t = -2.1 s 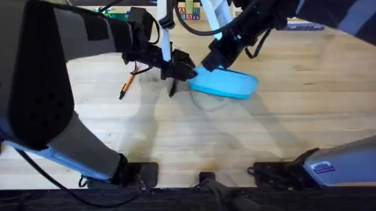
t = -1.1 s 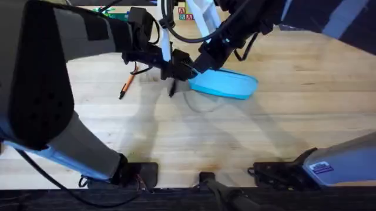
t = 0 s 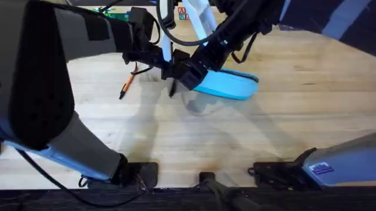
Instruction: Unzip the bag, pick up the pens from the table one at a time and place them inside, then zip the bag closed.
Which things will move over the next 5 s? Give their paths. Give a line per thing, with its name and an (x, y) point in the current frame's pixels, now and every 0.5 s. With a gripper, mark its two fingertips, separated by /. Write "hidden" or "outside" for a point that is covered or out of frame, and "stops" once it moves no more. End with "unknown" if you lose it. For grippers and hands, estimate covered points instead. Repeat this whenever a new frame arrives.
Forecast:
robot's left gripper: (199, 72)/(199, 72) (199, 71)/(199, 73) (198, 63)/(201, 84) (198, 63)/(200, 84) (189, 55)/(194, 77) (180, 41)/(187, 69) (170, 40)/(179, 73) (158, 43)/(173, 76) (153, 43)/(174, 74) stops
robot's right gripper: (185, 82)/(200, 63) (191, 77)/(207, 54) (214, 80)/(233, 52) (231, 74)/(255, 37) (242, 86)/(264, 49) (252, 83)/(279, 50) (254, 86)/(281, 64) (263, 85)/(276, 74) (272, 78)/(272, 78) (261, 77)/(261, 77) (252, 76)/(252, 76)

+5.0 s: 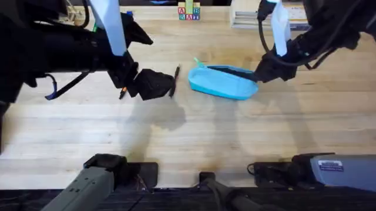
robot's left gripper: (153, 43)/(174, 74) (153, 43)/(174, 74) (153, 43)/(174, 74) (153, 43)/(174, 74) (153, 43)/(174, 74) (146, 44)/(169, 71) (114, 47)/(147, 63) (101, 54)/(134, 64) (110, 61)/(137, 70) (119, 71)/(143, 80) (124, 77)/(146, 85)
robot's right gripper: (252, 76)/(252, 76) (244, 81)/(244, 81) (240, 90)/(246, 72) (240, 84)/(250, 67) (248, 79)/(265, 64) (262, 82)/(285, 65) (286, 94)/(319, 76) (289, 103)/(322, 86) stops

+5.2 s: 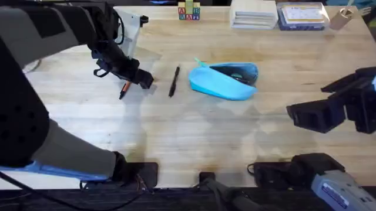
orange pen: (129, 83) (130, 83) (130, 78) (129, 50) (137, 30) (191, 31) (220, 36) (244, 43) (245, 55) (240, 63) (236, 68)
robot's left gripper: (124, 77)/(146, 85) (135, 80)/(135, 80) (135, 79)/(135, 79) (133, 45)/(133, 45) (142, 26)/(142, 26) (198, 28)/(198, 28) (236, 33)/(236, 33) (253, 38)/(253, 38) (251, 54)/(251, 54) (247, 62)/(247, 62) (245, 63)/(245, 63)

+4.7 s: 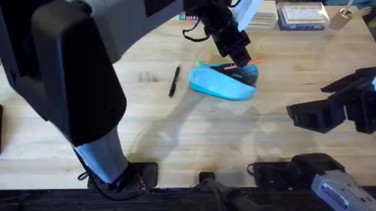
robot's left gripper: (246, 63)/(246, 63) (242, 66)/(242, 66) (238, 70)/(238, 70) (232, 62)/(244, 80) (232, 52)/(246, 71) (232, 26)/(249, 52) (212, 40)/(229, 66) (188, 41)/(207, 70) (158, 54)/(184, 67) (161, 62)/(185, 71) (161, 67)/(184, 74)

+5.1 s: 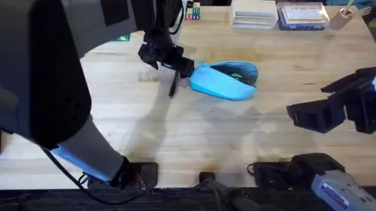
black pen: (175, 81) (175, 81) (172, 78) (167, 73) (162, 68) (170, 59) (180, 48) (195, 40) (230, 40) (241, 52) (241, 59)
robot's left gripper: (160, 68)/(183, 75) (159, 72)/(181, 78) (170, 76)/(170, 76) (170, 75)/(170, 75) (167, 65)/(167, 65) (167, 51)/(167, 51) (178, 44)/(178, 44) (203, 36)/(203, 36) (237, 38)/(237, 38) (248, 51)/(248, 51) (248, 58)/(248, 58)

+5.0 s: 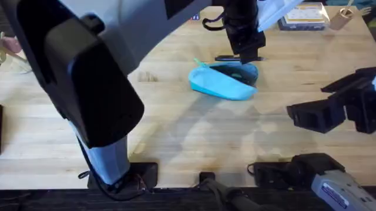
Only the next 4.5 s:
black pen: (241, 59) (241, 61) (240, 63) (238, 68) (236, 72) hidden hidden hidden hidden hidden
robot's left gripper: (248, 58)/(248, 58) (249, 57)/(249, 57) (249, 61)/(249, 62) (245, 69)/(245, 69) (238, 72)/(238, 72) (234, 62)/(244, 83) (235, 61)/(245, 83) (241, 47)/(253, 72) (232, 39)/(246, 67) (219, 27)/(234, 60)

